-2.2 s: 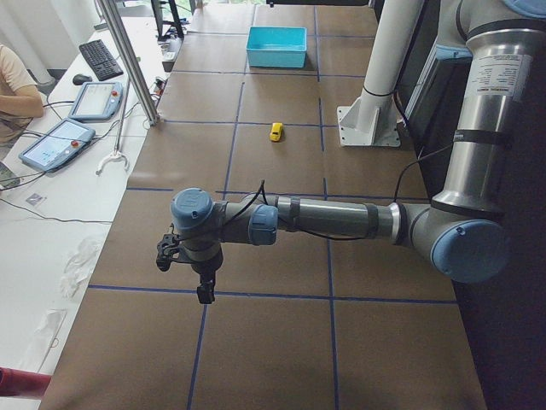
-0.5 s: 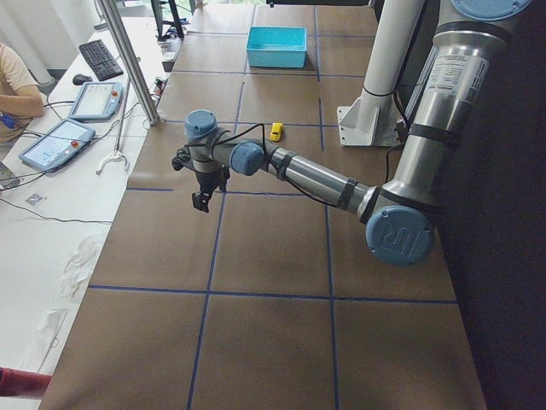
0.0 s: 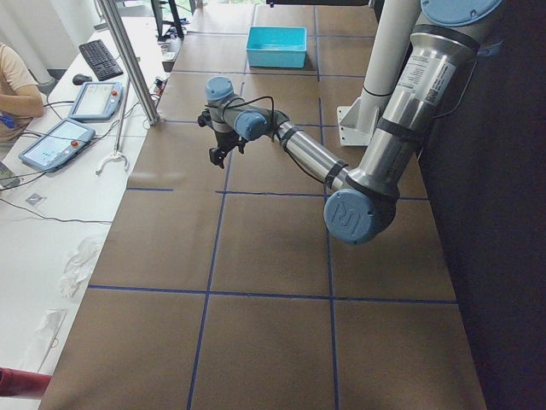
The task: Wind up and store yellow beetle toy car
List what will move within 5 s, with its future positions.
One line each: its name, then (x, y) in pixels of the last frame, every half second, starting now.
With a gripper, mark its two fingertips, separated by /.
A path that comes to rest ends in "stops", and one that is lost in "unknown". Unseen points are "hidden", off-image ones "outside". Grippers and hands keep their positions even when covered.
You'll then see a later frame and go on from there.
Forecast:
yellow beetle toy car: hidden (276, 132) (276, 132) (276, 132) (276, 132) (276, 132) (275, 132) (273, 131) (269, 130) (266, 129) (265, 127)
robot's left gripper: (224, 166)/(242, 152) (252, 136)/(270, 126) (266, 120)/(284, 112) (263, 121)/(283, 121) (264, 123)/(284, 124) (267, 128)/(286, 129) (266, 130)/(285, 131) (271, 132)/(280, 132) (267, 131)/(276, 132) (261, 130)/(270, 131) (261, 126)/(270, 127)

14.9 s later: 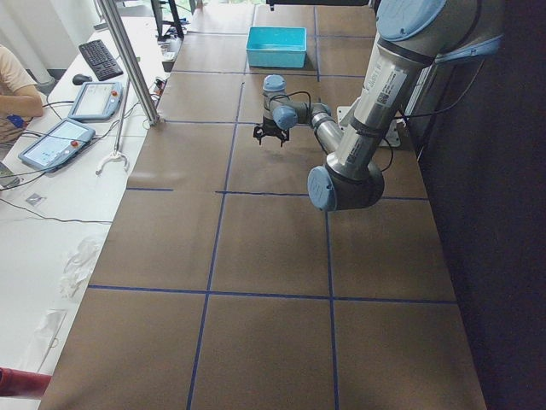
robot's left gripper: (261, 144)/(281, 146) (260, 143)/(280, 145) (255, 141)/(275, 144) (234, 146)/(256, 148) (207, 172)/(231, 168) (195, 209)/(218, 195) (198, 257)/(218, 235) (215, 303)/(230, 273) (222, 312)/(229, 279) (225, 315)/(231, 282) (225, 315)/(231, 282)
robot's right gripper: (272, 9)/(271, 0) (272, 9)/(270, 0) (271, 9)/outside (268, 5)/outside outside outside (271, 24)/(257, 18) (279, 49)/(262, 46) (289, 66)/(272, 65) (293, 72)/(276, 72) (291, 75)/(275, 75)

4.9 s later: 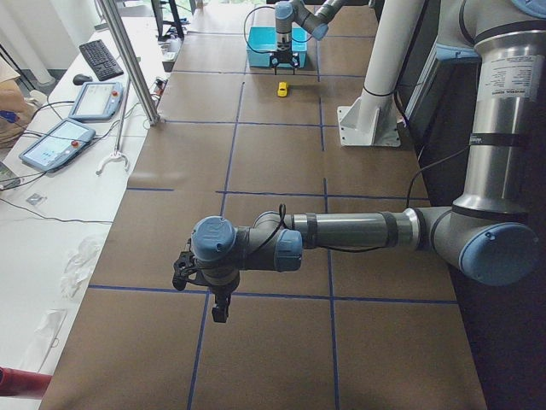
yellow beetle toy car: (283, 89) (283, 89) (283, 90) (284, 90) (285, 90) (287, 90) (287, 84) (284, 64) (282, 46) (282, 30) (281, 29)
robot's right gripper: (293, 74)/(276, 74) (286, 81)/(270, 80) (286, 85)/(270, 84) (289, 82)/(273, 82) (294, 86)/(277, 85) (295, 88)/(280, 88) (290, 88)/(282, 88) (288, 75)/(279, 73) (288, 42)/(279, 41) (287, 23)/(279, 22) (281, 27)/(273, 26)

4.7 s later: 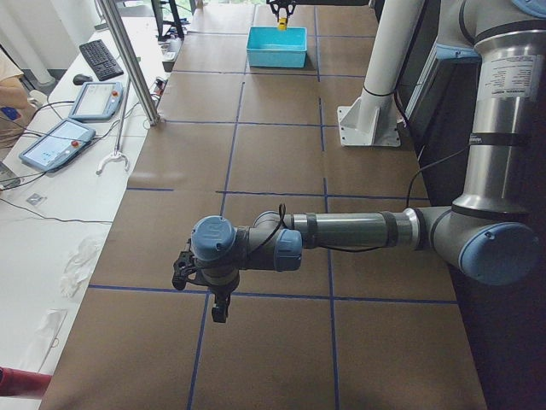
yellow beetle toy car: (282, 24) (280, 32) (278, 40) (276, 49) hidden hidden hidden hidden hidden hidden hidden
robot's right gripper: (286, 22)/(278, 22) (280, 32)/(273, 31) (281, 44)/(274, 44) (280, 49)/(272, 49) (280, 50)/(270, 50) (282, 46)/(267, 45) (275, 24)/(260, 21) (268, 7)/(259, 1) outside outside outside

